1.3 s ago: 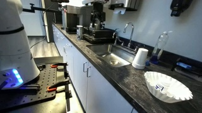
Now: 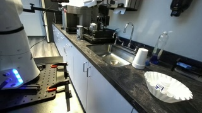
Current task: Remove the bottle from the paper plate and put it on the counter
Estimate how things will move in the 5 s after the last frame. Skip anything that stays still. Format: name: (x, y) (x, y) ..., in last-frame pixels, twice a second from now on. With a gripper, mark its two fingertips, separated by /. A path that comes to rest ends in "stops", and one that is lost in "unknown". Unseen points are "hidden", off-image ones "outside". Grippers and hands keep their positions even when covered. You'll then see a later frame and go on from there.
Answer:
gripper: (104, 32)/(98, 30) (108, 38)/(105, 36) (112, 44)/(111, 42) (116, 47)/(116, 44) (117, 48)/(118, 45) (126, 56)/(129, 52) (134, 67)/(139, 63) (145, 73)/(153, 69) (156, 77)/(163, 72) (157, 83)/(164, 78) (157, 86)/(164, 81)

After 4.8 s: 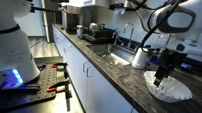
small white bottle with blue label: (163, 85) (162, 85) (165, 83) (171, 68) (164, 51) (154, 54) (149, 63) (148, 69) (148, 70) stops
gripper: (157, 85)/(163, 80) (159, 86)/(163, 83) (162, 84)/(165, 81) (170, 69)/(171, 66) (163, 50)/(164, 48) (152, 54)/(153, 52) (147, 64)/(148, 62) (145, 69)/(148, 67) (145, 72)/(149, 70) (144, 71)/(151, 68) (146, 61)/(153, 59)

